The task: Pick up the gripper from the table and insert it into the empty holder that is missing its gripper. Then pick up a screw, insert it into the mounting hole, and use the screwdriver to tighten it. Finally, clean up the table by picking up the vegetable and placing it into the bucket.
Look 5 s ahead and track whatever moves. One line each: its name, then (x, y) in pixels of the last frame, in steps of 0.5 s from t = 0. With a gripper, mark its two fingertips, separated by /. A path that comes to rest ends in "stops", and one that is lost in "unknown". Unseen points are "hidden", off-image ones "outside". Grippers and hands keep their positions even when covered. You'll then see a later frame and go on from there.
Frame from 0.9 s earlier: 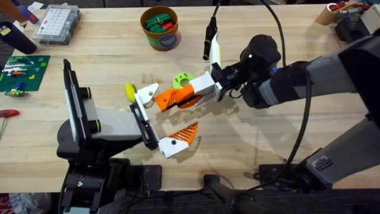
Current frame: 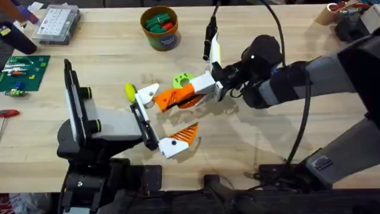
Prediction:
orange gripper finger: (172, 99) (172, 99) (170, 99) (170, 99) (170, 99) (170, 99) (170, 97) (168, 96) (165, 96) (163, 95) (162, 94)
robot's right gripper: (177, 101)/(177, 101) (177, 101)/(177, 101) (177, 101)/(177, 101) (177, 101)/(177, 101) (177, 101)/(177, 101) (177, 100)/(177, 100) (176, 99)/(176, 99) (172, 99)/(172, 99) (168, 101)/(168, 101) (165, 98)/(165, 98) (163, 96)/(163, 96)

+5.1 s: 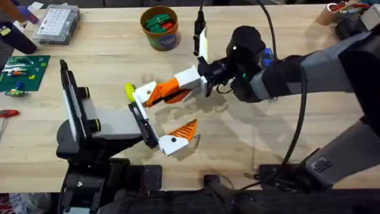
robot's right gripper: (162, 96)/(162, 96) (160, 93)/(160, 93) (158, 93)/(158, 93) (158, 93)/(158, 93) (158, 93)/(158, 93) (157, 92)/(157, 92) (157, 93)/(157, 93) (157, 93)/(157, 93) (149, 87)/(157, 102) (149, 86)/(157, 102) (158, 73)/(164, 90)

